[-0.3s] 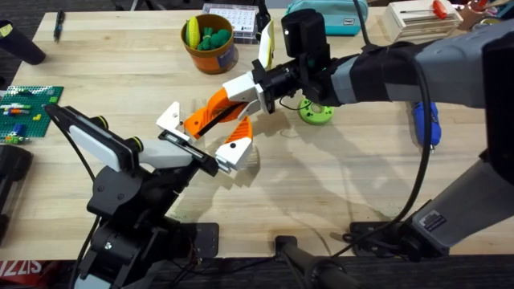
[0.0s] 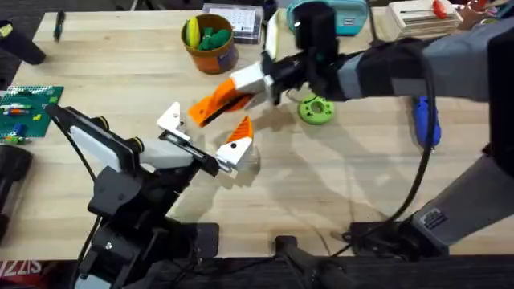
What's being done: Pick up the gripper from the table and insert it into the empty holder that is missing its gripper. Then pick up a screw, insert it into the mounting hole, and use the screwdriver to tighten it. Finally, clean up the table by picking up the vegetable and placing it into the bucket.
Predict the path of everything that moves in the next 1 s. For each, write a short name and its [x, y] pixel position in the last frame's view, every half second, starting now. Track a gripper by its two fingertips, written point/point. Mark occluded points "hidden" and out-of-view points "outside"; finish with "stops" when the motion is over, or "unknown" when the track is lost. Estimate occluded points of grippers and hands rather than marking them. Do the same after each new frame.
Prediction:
detached orange gripper finger: [212, 108] [232, 107] [227, 120]
left gripper: [177, 103]/[247, 116] [194, 104]/[261, 129] [203, 106]/[267, 139]
right gripper: [210, 105]/[216, 112] [230, 104]/[236, 112] [226, 116]/[232, 124]

